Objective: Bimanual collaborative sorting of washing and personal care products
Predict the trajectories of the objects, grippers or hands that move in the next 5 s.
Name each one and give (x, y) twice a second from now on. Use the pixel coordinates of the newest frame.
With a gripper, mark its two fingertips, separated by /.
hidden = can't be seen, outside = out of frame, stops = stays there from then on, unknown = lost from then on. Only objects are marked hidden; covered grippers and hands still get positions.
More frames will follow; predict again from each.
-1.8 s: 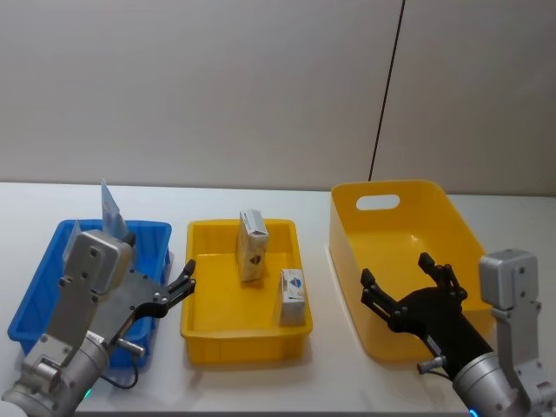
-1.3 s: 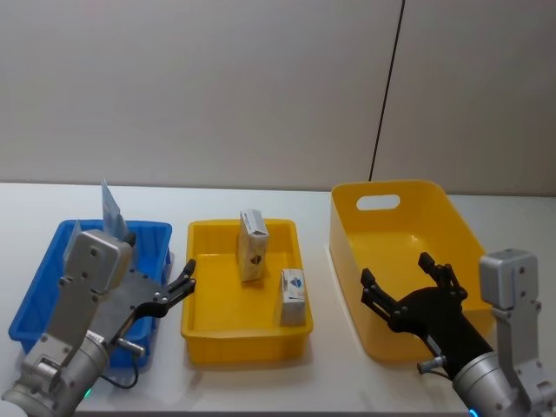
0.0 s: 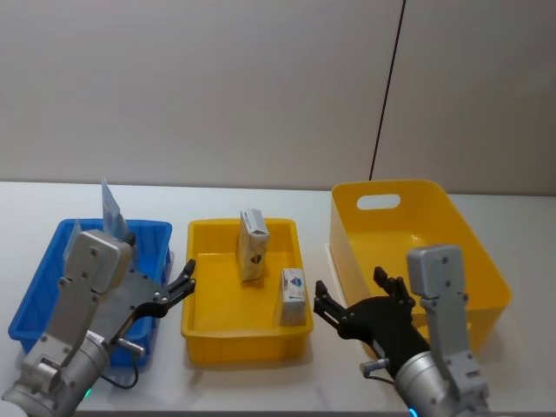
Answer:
small white soap box: (291, 298) (291, 298) (291, 298) (291, 298) (289, 297) (286, 296) (282, 296) (277, 280) (306, 253) (343, 224) (381, 194)
robot's right gripper: (317, 284)/(374, 270) (295, 293)/(351, 281) (280, 297)/(334, 286) (269, 296)/(322, 285) (257, 295)/(309, 283) (256, 299)/(300, 288) (265, 298)/(286, 293) (262, 281)/(281, 276) (261, 241)/(280, 234) (306, 188)/(327, 182) (366, 182)/(387, 177)

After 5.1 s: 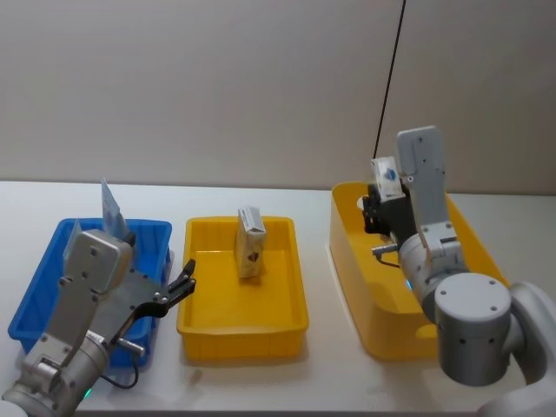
small white soap box: (388, 189) (391, 232) (395, 275) (401, 286) (409, 290) (415, 293) stops
light blue and white tube: (85, 281) (85, 281) (85, 281) (85, 281) (85, 281) (85, 281) (85, 281) (85, 281) (85, 281) (81, 279) (74, 276)
robot's left gripper: (135, 237)/(191, 265) (135, 237)/(191, 265) (135, 237)/(191, 265) (135, 237)/(191, 265) (116, 231)/(173, 258) (68, 227)/(129, 249) (47, 238)/(109, 256) (43, 247)/(102, 263) (40, 253)/(97, 266) (41, 254)/(91, 265) (59, 253)/(83, 259)
robot's right gripper: (373, 188)/(394, 183) (383, 211)/(403, 206) (372, 222)/(411, 212) (356, 221)/(408, 205) (351, 218)/(404, 202) stops

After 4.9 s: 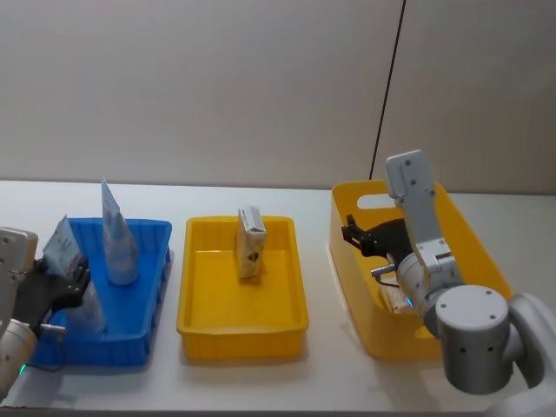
light blue and white tube: (74, 277) (75, 273) (86, 234) (118, 206) (168, 188) (219, 182) (242, 180) (265, 177) (276, 176) stops
robot's left gripper: (55, 254)/(85, 260) (71, 244)/(84, 247) (83, 205)/(95, 208) (107, 170)/(119, 175) (168, 156)/(180, 162) (240, 151)/(250, 160) (271, 149)/(280, 158) (279, 149)/(289, 158) stops
robot's right gripper: (349, 218)/(402, 200) (349, 218)/(402, 200) (349, 218)/(402, 200) (349, 218)/(402, 200) (349, 218)/(402, 200) (349, 218)/(402, 200) (342, 222)/(394, 204) (322, 237)/(372, 211) (297, 250)/(343, 214) (273, 245)/(316, 204) (252, 234)/(293, 192)

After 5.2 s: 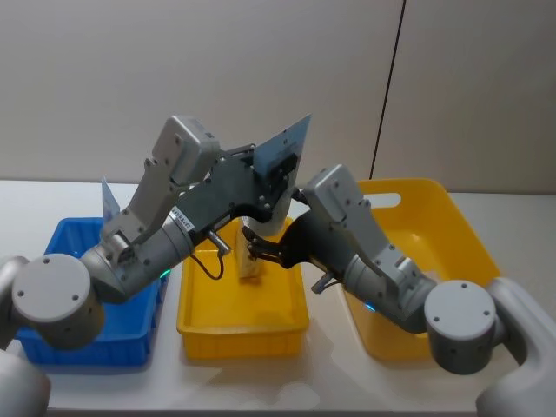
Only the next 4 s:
light blue and white tube: (276, 175) (276, 177) (298, 175) (320, 173) (342, 170) (372, 179) (402, 188) (410, 199) (387, 217)
robot's left gripper: (283, 148)/(293, 158) (283, 149)/(292, 158) (279, 142)/(300, 162) (269, 132)/(311, 173) stops
robot's right gripper: (243, 230)/(284, 189) (235, 216)/(264, 189) (234, 212)/(261, 188) (256, 199)/(286, 180) (301, 194)/(333, 181) (348, 201)/(380, 192) (385, 223)/(416, 214) (397, 236)/(430, 224) (394, 240)/(440, 223)

